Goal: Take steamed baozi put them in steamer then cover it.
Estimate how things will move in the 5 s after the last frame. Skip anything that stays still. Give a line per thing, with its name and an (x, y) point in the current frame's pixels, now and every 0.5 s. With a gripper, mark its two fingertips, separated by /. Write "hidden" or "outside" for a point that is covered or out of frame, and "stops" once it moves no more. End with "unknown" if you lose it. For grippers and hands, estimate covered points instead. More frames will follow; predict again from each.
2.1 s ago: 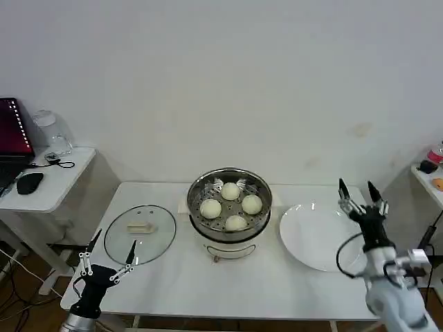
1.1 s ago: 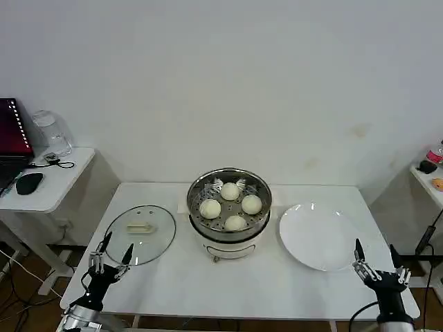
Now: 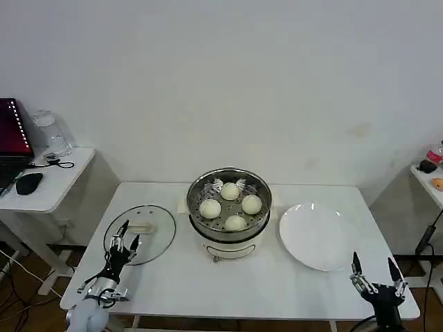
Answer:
glass lid with white handle: (140, 234) (140, 234) (140, 234) (139, 233) (138, 230) (123, 216) (121, 190) (170, 184) (207, 187) (222, 191) (232, 195)
robot's left gripper: (133, 223)/(142, 235) (131, 216)/(140, 228) (130, 210)/(139, 222) (138, 210)/(140, 214) (139, 215)/(139, 215) (124, 202)/(124, 202) (117, 170)/(117, 170) (168, 163)/(168, 163) (211, 164)/(211, 164) (227, 169)/(227, 169) (238, 175)/(238, 175)
robot's right gripper: (358, 249)/(387, 254) (351, 253)/(379, 258) (344, 255)/(372, 260) (342, 256)/(370, 261) (342, 256)/(370, 260) (338, 252)/(366, 257) (335, 251)/(363, 255) (329, 252)/(357, 256) (328, 250)/(355, 255) stops

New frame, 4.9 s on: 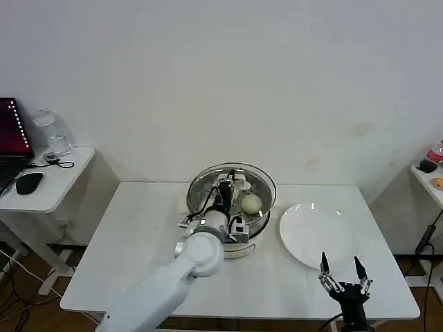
robot's left gripper: (238, 173)/(238, 173) (237, 177)/(237, 177) (238, 177)/(238, 177) (237, 178)/(237, 178) (235, 177)/(235, 177) (236, 180)/(236, 180) (233, 171)/(235, 189) (233, 178)/(233, 178) (232, 179)/(232, 179) (232, 172)/(233, 187) (232, 175)/(233, 179)

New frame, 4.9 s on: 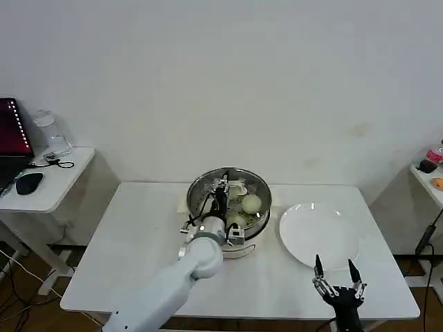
robot's left gripper: (231, 170)/(233, 184) (233, 178)/(233, 178) (233, 179)/(233, 179) (232, 170)/(233, 187) (231, 170)/(232, 187) (229, 174)/(231, 191) (220, 171)/(228, 190) (179, 158)/(203, 176) (121, 178)/(152, 188) (100, 215)/(131, 220) (95, 230)/(125, 234)
robot's right gripper: (321, 252)/(349, 256) (322, 252)/(349, 256) (321, 252)/(348, 256) (321, 252)/(348, 255) (321, 252)/(348, 256) (320, 254)/(347, 258) (326, 251)/(354, 255) (329, 248)/(357, 251) (333, 247)/(361, 250) stops

